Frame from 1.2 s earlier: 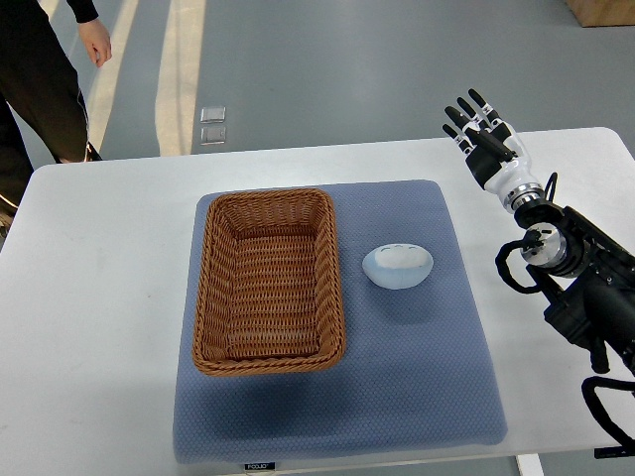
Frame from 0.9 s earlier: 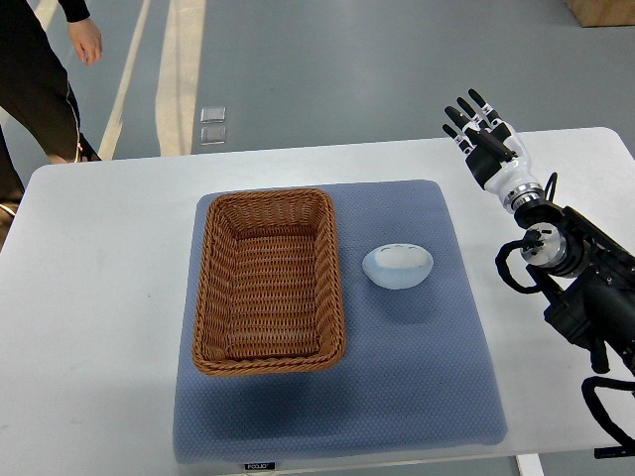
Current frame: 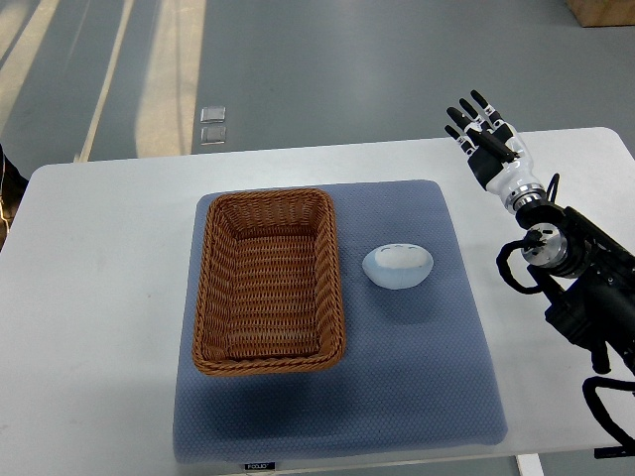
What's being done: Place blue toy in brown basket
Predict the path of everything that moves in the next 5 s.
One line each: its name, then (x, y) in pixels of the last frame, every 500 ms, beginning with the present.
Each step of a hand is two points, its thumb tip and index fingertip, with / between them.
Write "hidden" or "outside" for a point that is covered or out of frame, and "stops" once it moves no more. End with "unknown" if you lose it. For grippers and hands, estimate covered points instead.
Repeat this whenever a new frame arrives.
light blue plush toy: (398, 266) (398, 266) (398, 266) (398, 266) (398, 266) (398, 266) (397, 267) (405, 269) (380, 230) (326, 194) (273, 244)
right black-and-white robot hand: (470, 132)/(473, 92) (501, 109)/(507, 64) (537, 81)/(546, 31) (464, 98)/(466, 21) (437, 225)/(384, 171) (419, 271)/(363, 226) (409, 292)/(358, 257) (396, 281)/(371, 261) (366, 238)/(345, 219) (312, 201)/(291, 181) (258, 252)/(237, 231)

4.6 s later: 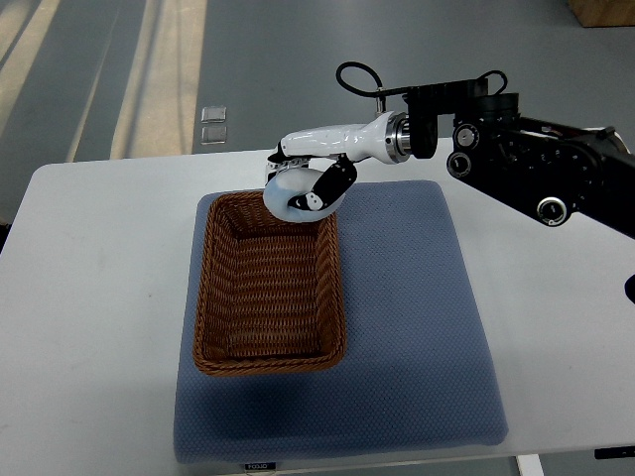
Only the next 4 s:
light blue plush toy: (304, 195) (266, 255) (258, 287) (249, 318) (246, 329) stops
right black-and-white robot hand: (290, 203)/(268, 182) (251, 263)/(230, 241) (253, 246)/(224, 206) (255, 230)/(219, 172) (302, 130)/(296, 67) (405, 48)/(433, 15) (452, 43)/(488, 28) (452, 57)/(489, 41) (452, 71)/(489, 54)
human hand on the left: outside outside outside outside outside (35, 106)/(41, 111) (38, 111)/(49, 116) (43, 119)/(62, 125) (48, 127)/(76, 133)

